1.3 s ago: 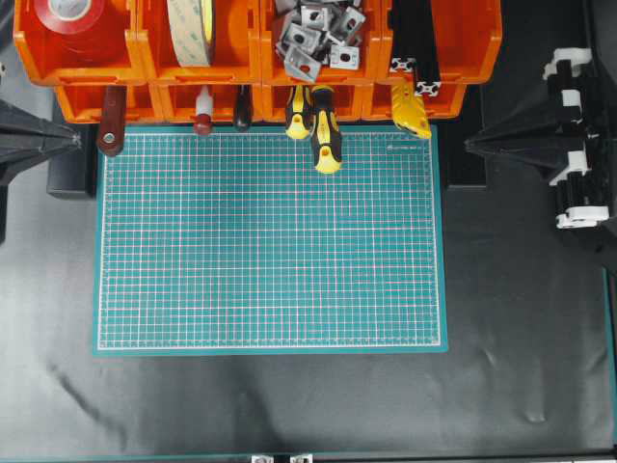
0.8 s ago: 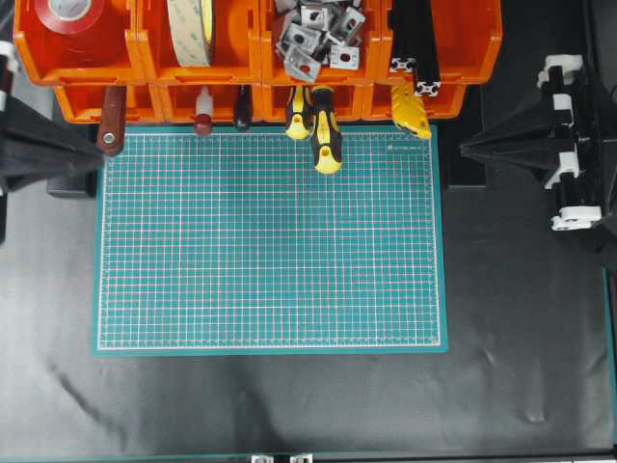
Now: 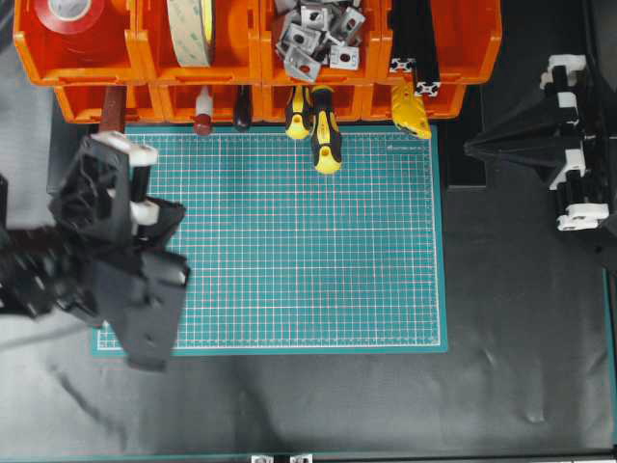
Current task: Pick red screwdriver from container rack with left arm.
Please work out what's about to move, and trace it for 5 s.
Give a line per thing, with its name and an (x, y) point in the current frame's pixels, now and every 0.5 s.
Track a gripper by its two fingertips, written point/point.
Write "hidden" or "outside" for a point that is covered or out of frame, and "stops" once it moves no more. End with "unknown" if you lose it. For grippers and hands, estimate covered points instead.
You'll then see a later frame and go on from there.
red and white screwdriver: (204, 85) (204, 85) (204, 85) (204, 85) (204, 85) (204, 85) (204, 85) (208, 88) (212, 92) (209, 172) (231, 245)
robot's left gripper: (187, 204)/(186, 210) (207, 204)/(207, 209) (213, 172)/(214, 177) (227, 164)/(228, 170) (226, 122)/(231, 185) (204, 94)/(210, 158) (207, 84)/(215, 149) (207, 94)/(213, 137) (219, 113)/(222, 140) (205, 191)/(208, 215) (219, 317)/(213, 333)
robot's right gripper: (475, 155)/(474, 144) (475, 161)/(474, 150) (476, 168)/(475, 157) (484, 174)/(482, 163) (489, 178)/(487, 167) (489, 182)/(488, 171) (490, 186)/(488, 175) (489, 187)/(487, 176) (490, 190)/(488, 179) (505, 185)/(503, 174) (518, 181)/(515, 170)

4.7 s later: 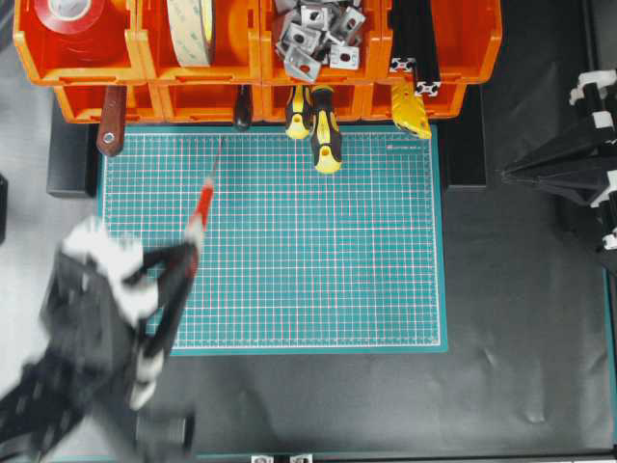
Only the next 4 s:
red and white screwdriver: (203, 205) (247, 267) (294, 261) (302, 227) (292, 217) (258, 196) (235, 170) (234, 158) (234, 157)
robot's left gripper: (191, 241)/(193, 264) (234, 324)/(226, 339) (291, 305)/(281, 321) (295, 249)/(286, 266) (299, 246)/(290, 264) (278, 229)/(266, 295) (265, 233)/(260, 310) (150, 202)/(143, 297) (57, 147)/(42, 241)
robot's right gripper: (513, 183)/(511, 172) (525, 178)/(523, 167) (538, 176)/(535, 166) (538, 175)/(536, 165) (538, 174)/(535, 163) (538, 174)/(535, 164) (538, 174)/(535, 163) (538, 173)/(535, 163) (543, 168)/(540, 156)

